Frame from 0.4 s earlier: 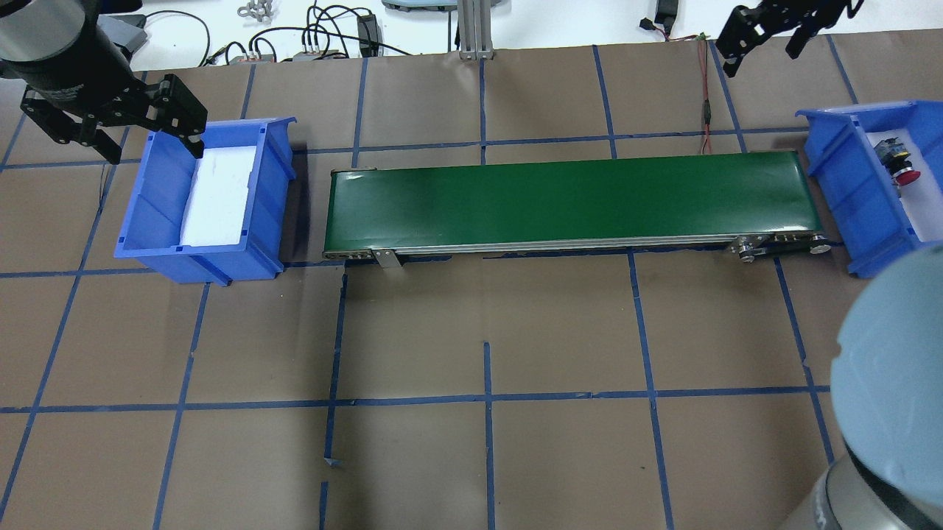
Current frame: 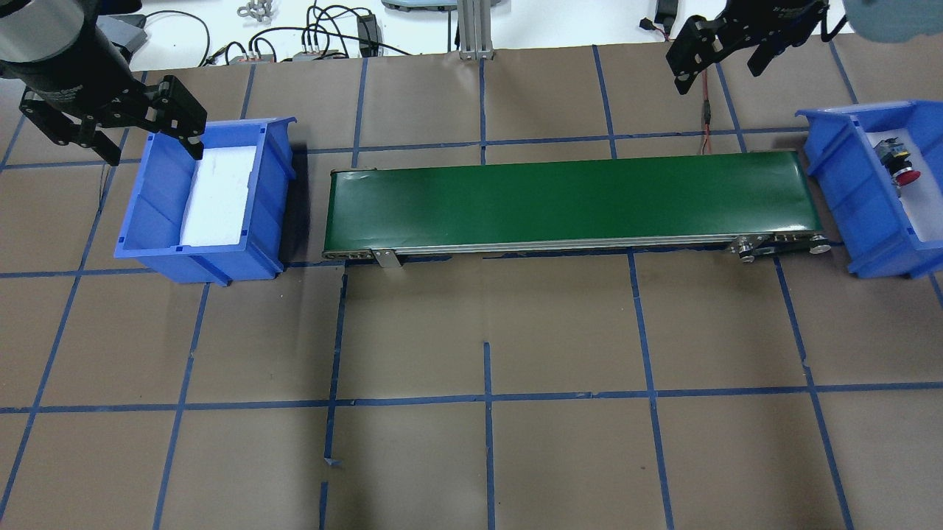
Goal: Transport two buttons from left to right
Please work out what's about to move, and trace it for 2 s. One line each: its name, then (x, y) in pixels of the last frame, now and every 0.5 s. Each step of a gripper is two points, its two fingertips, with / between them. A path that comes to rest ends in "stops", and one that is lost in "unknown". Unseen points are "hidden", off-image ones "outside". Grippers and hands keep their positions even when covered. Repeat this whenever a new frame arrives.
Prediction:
robot's right gripper: (680, 89)/(748, 73) (640, 160)/(717, 154) (652, 168)/(730, 165) (667, 165)/(744, 163) (668, 163)/(745, 162)

